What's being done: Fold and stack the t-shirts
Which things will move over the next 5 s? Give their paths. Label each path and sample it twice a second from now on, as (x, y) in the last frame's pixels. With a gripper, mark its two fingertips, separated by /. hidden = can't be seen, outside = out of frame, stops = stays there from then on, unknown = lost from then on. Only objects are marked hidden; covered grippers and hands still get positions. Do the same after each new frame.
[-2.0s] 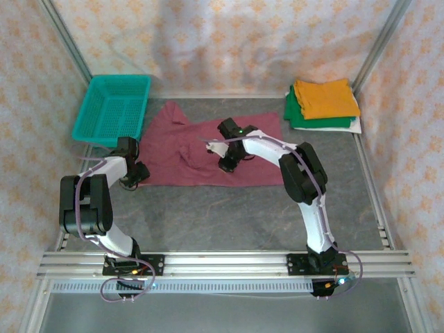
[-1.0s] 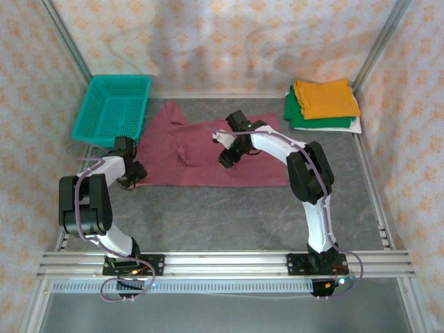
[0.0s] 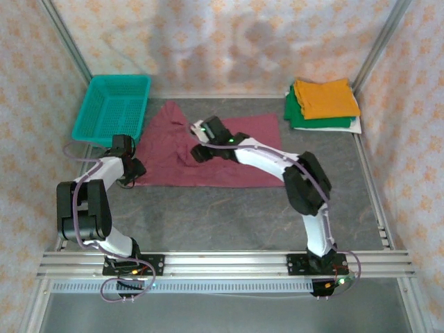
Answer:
robot's left gripper: (130, 177)/(139, 172) (134, 181)/(142, 175) (135, 180)/(144, 174) (135, 179)/(143, 173) (134, 179)/(142, 173) (137, 169)/(146, 163) (161, 148)/(168, 145) (160, 146)/(166, 144) (157, 147)/(164, 144) (156, 156)/(166, 153) (160, 173)/(169, 169)
robot's right gripper: (196, 153)/(206, 145) (173, 152)/(188, 141) (179, 152)/(195, 140) (190, 147)/(206, 137) (198, 142)/(215, 132) (208, 131)/(225, 125) (240, 163)/(240, 163) (249, 164)/(249, 164) (252, 165)/(252, 165) (263, 155)/(263, 155) (268, 165)/(268, 165)

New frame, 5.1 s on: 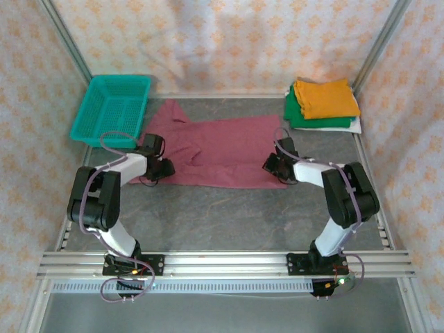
maroon t-shirt: (210, 151) (220, 172) (220, 172) (220, 172) (220, 172) (220, 172) (221, 173) (221, 174) stops
robot's left gripper: (162, 175)/(171, 172) (167, 200)/(177, 197) (164, 127)/(174, 123) (173, 134)/(183, 131) (179, 132)/(181, 131) (179, 123)/(179, 123) (180, 131)/(180, 131) (176, 135)/(176, 135) (204, 161)/(206, 161) (190, 129)/(201, 128) (193, 138)/(205, 140)
robot's right gripper: (270, 167)/(270, 167) (285, 183)/(285, 183) (281, 138)/(286, 140) (277, 134)/(284, 137) (276, 135)/(283, 138) (275, 135)/(283, 138) (280, 133)/(289, 137) (277, 125)/(287, 129) (277, 128)/(287, 132) (278, 129)/(288, 134) (278, 132)/(288, 136)

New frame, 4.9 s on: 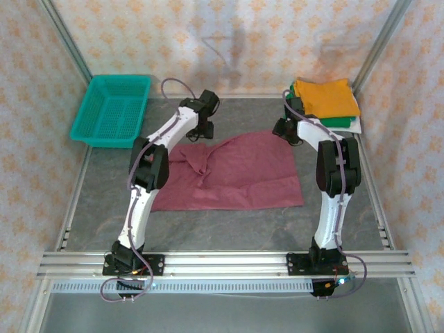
maroon t-shirt: (223, 175) (223, 175) (223, 175) (223, 175) (223, 175) (222, 174) (220, 171) (219, 171) (219, 168) (219, 164) (218, 164)
robot's left gripper: (194, 134)/(206, 135) (196, 145)/(206, 146) (197, 145)/(206, 146) (201, 148)/(202, 148) (201, 144)/(201, 144) (185, 123)/(185, 123) (168, 112)/(168, 112) (165, 108)/(165, 108) (166, 107)/(166, 107) (165, 99)/(165, 99) (162, 104)/(162, 104)
robot's right gripper: (278, 132)/(288, 136) (278, 131)/(288, 136) (278, 131)/(288, 136) (278, 131)/(288, 136) (278, 131)/(288, 136) (278, 129)/(288, 134) (279, 118)/(289, 123) (276, 122)/(285, 126) (280, 125)/(281, 125) (281, 123)/(281, 123) (283, 115)/(291, 118)

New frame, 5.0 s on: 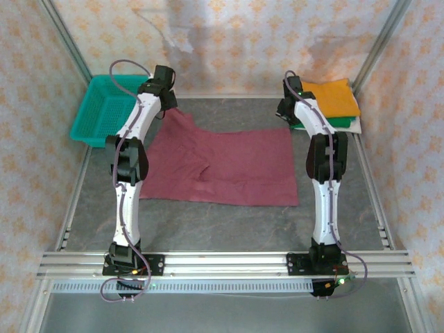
robot's left gripper: (162, 104)/(162, 104) (160, 101)/(160, 101) (158, 101)/(158, 101) (157, 101)/(157, 101) (158, 101)/(158, 101) (154, 102)/(154, 102) (152, 100)/(152, 100) (145, 110)/(145, 110) (144, 133)/(144, 133) (144, 138)/(144, 138) (143, 150)/(143, 150)
robot's right gripper: (283, 115)/(290, 118) (280, 123)/(291, 127) (284, 124)/(285, 124) (282, 126)/(290, 130) (282, 125)/(285, 127) (283, 124)/(283, 124) (284, 117)/(284, 117) (287, 118)/(287, 118) (289, 127)/(289, 127) (292, 132)/(292, 132) (294, 140)/(294, 140)

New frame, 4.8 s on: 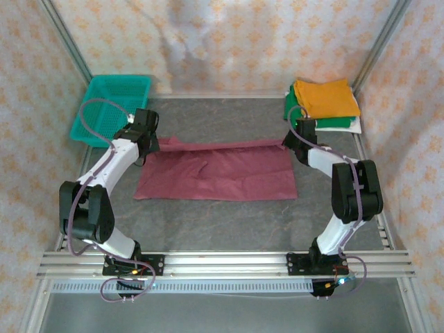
maroon t-shirt: (216, 171) (217, 173) (217, 173) (217, 173) (217, 173) (217, 173) (217, 173) (217, 173) (216, 175) (216, 180) (217, 183)
robot's left gripper: (143, 145)/(143, 145) (140, 164)/(148, 162) (154, 146)/(164, 145) (167, 148)/(175, 148) (172, 145)/(172, 145) (170, 169)/(171, 169) (169, 169)/(176, 168) (168, 154)/(173, 153) (167, 180)/(172, 179) (164, 172)/(170, 170) (164, 163)/(169, 161)
robot's right gripper: (293, 138)/(293, 138) (292, 147)/(298, 150) (285, 137)/(294, 141) (281, 139)/(290, 142) (281, 139)/(290, 143) (281, 139)/(290, 143) (280, 140)/(290, 143) (255, 136)/(260, 136) (259, 153)/(262, 153) (268, 155)/(270, 155) (273, 168)/(278, 169)

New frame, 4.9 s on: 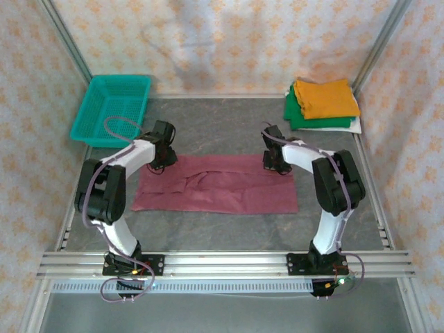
maroon t-shirt: (215, 184) (223, 177) (231, 171) (237, 165) (240, 161) (243, 154) (227, 161) (210, 167) (210, 167) (212, 164) (217, 156)
robot's left gripper: (163, 163)/(168, 161) (174, 152)/(178, 150) (213, 115)/(219, 114) (186, 143)/(190, 141) (192, 132)/(196, 129) (197, 125)/(202, 123) (172, 139)/(178, 137) (178, 125)/(184, 122) (192, 129)/(197, 127) (198, 129)/(203, 127) (211, 117)/(215, 115)
robot's right gripper: (273, 166)/(276, 167) (276, 146)/(284, 149) (274, 145)/(282, 148) (261, 144)/(264, 145) (270, 142)/(278, 144) (277, 158)/(284, 160) (264, 172)/(269, 174) (235, 188)/(242, 190) (234, 142)/(237, 143) (237, 133)/(238, 134) (245, 126)/(246, 127)

